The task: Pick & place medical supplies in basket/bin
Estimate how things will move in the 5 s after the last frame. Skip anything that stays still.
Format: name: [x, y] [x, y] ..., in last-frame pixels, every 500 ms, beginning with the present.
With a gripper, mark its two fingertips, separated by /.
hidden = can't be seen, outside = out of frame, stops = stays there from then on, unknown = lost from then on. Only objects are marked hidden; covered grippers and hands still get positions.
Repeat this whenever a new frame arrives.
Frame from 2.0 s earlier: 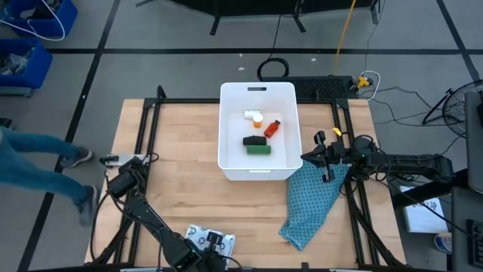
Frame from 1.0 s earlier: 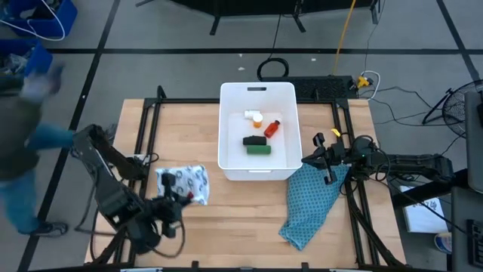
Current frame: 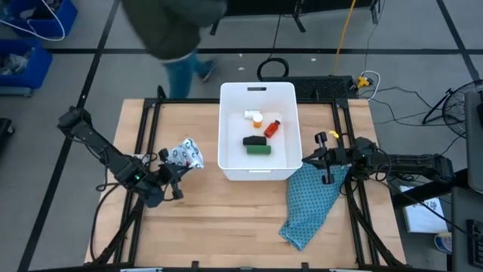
white patterned pouch: [184, 156] [189, 144] [197, 121] [253, 110] [265, 133] [263, 153] [261, 153] [260, 148] [259, 144] [258, 131] [256, 129]
robot's left gripper: [193, 167]/[193, 167] [197, 166]/[197, 166] [206, 132]/[206, 132] [255, 122]/[255, 122] [270, 143]/[270, 143] [272, 166]/[272, 166] [273, 163]/[273, 163] [272, 157]/[272, 157] [270, 152]/[270, 152] [271, 130]/[271, 130] [269, 139]/[269, 140]

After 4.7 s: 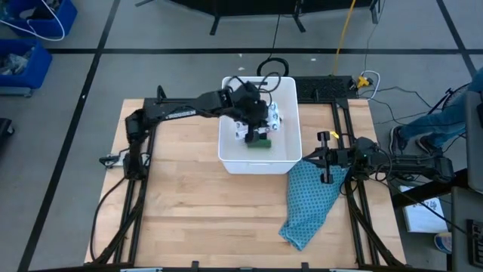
white patterned pouch: [257, 123] [256, 133] [254, 143] [253, 150] stops
robot's left gripper: [268, 125]/[268, 125] [270, 147]/[270, 147] [265, 156]/[265, 156] [262, 162]/[262, 162] [262, 162]/[262, 162] [263, 148]/[261, 157] [239, 108]/[239, 118] [221, 139]/[221, 139] [225, 185]/[225, 185] [225, 177]/[225, 177] [227, 170]/[227, 170]
robot's right gripper: [303, 159]/[303, 159] [303, 159]/[303, 159] [303, 159]/[303, 159] [303, 159]/[303, 159] [303, 159]/[303, 159] [303, 159]/[303, 159] [302, 160]/[302, 160] [302, 159]/[302, 159] [303, 159]/[303, 159] [307, 160]/[307, 160] [303, 175]/[303, 175]

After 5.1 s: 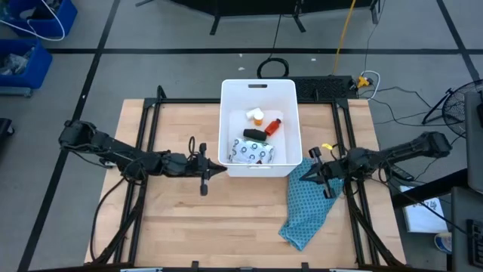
robot's left gripper: [227, 169]/[227, 169] [228, 169]/[228, 169] [216, 176]/[216, 176] [198, 151]/[198, 151] [195, 156]/[195, 156] [197, 160]/[197, 160] [192, 157]/[192, 157] [194, 159]/[194, 159] stops
robot's right gripper: [301, 177]/[301, 177] [294, 171]/[294, 171] [298, 168]/[298, 168] [301, 165]/[301, 165] [305, 164]/[305, 164] [304, 168]/[304, 168] stops

